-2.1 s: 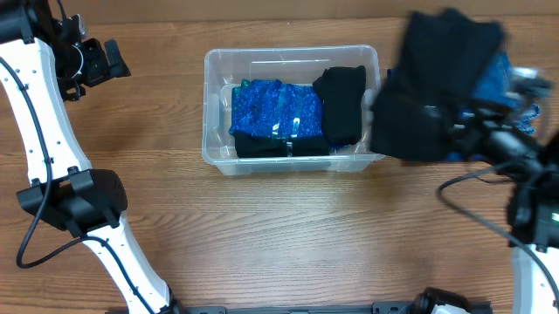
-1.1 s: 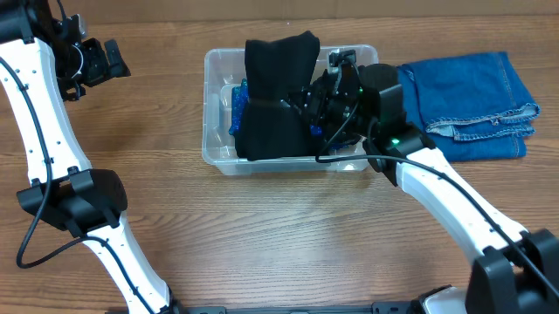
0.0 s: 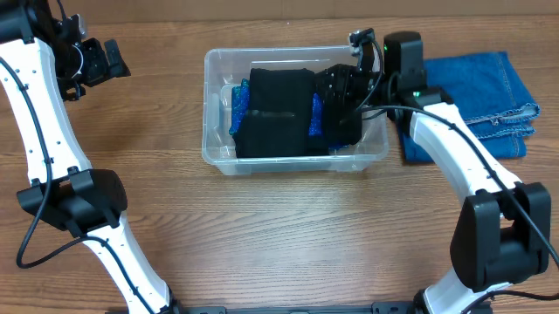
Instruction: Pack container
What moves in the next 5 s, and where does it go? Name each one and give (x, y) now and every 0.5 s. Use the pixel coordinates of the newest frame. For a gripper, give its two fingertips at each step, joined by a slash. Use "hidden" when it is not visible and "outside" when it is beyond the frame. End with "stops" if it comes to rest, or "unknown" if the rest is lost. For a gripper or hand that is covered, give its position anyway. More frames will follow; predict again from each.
folded blue jeans: (460, 108) (460, 108) (460, 108) (460, 108) (460, 108) (460, 108) (460, 106) (457, 102) (467, 90) (427, 82) (357, 83)
robot's right gripper: (312, 85)/(318, 85) (306, 106)/(306, 106) (305, 112)/(305, 112) (301, 71)/(334, 73) (464, 91)/(485, 129) (452, 129)/(463, 166) (451, 136)/(456, 146) (459, 130)/(461, 134) (481, 94)/(484, 98) (435, 82)/(439, 86) (347, 89)/(351, 93)

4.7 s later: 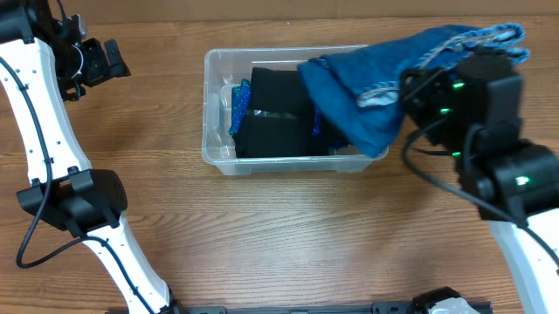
folded blue jeans: (404, 80) (333, 84) (306, 83) (300, 79) (295, 82) (292, 94) (290, 101) stops
robot's right gripper: (405, 85)/(409, 89) (319, 84)/(323, 88) (302, 71)/(306, 75) (290, 78)/(294, 81) (280, 89)/(292, 100) (252, 99)/(301, 113) (283, 104)/(285, 103) (260, 93)/(260, 93) (243, 108)/(243, 108) (246, 114)/(246, 114) (277, 82)/(323, 61)

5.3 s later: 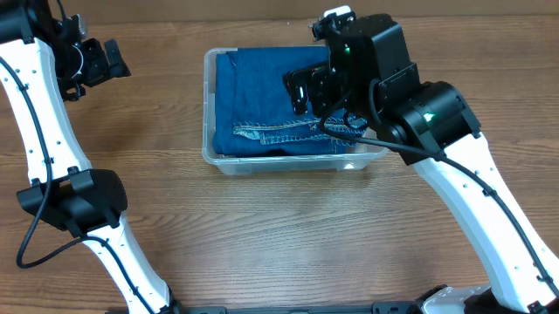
robot's left gripper: (89, 96)/(131, 76) (89, 96)/(131, 76) (89, 95)/(131, 76) (89, 95)/(131, 76) (89, 95)/(131, 76) (89, 95)/(131, 76) (89, 95)/(131, 76) (120, 21)/(164, 13) outside (78, 24)/(154, 38) (109, 103)/(173, 112)
robot's right gripper: (291, 87)/(339, 67) (429, 72)/(496, 69) (421, 140)/(475, 138) (407, 171)/(454, 170) (402, 178)/(447, 177) stops

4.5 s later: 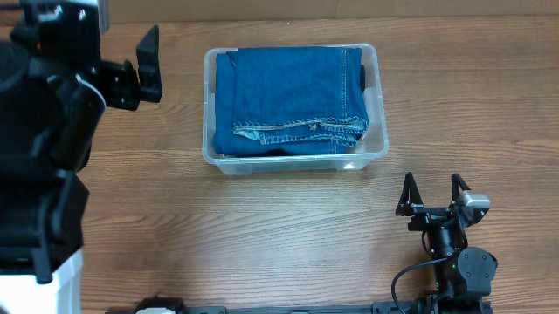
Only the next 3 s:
robot's left gripper: (78, 24)/(154, 38) (109, 103)/(173, 112) (126, 155)/(181, 159) (128, 171)/(181, 172) (147, 186)/(193, 185) stops

